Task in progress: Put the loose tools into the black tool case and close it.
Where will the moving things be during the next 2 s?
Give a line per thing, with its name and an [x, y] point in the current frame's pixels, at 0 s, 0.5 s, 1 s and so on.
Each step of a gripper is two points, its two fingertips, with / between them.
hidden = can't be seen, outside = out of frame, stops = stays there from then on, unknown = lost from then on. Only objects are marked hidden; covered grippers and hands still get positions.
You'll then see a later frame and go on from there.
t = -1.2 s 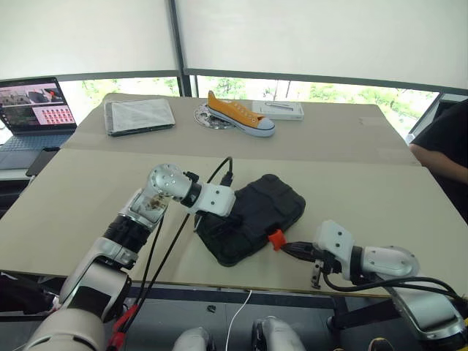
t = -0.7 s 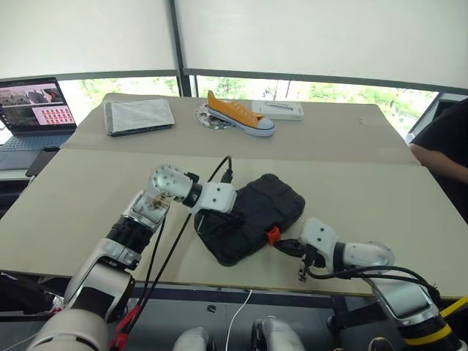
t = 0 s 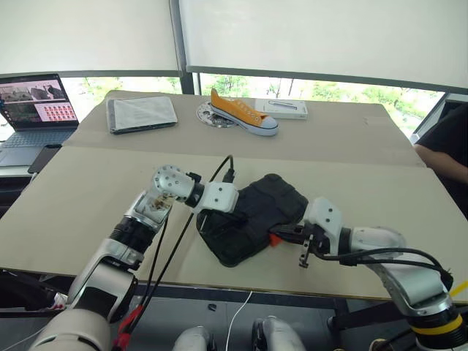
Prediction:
right gripper: [269, 232]/[270, 229] [278, 246]/[278, 243] [277, 250]/[278, 247] [274, 240]/[276, 237] [280, 233]/[282, 228]

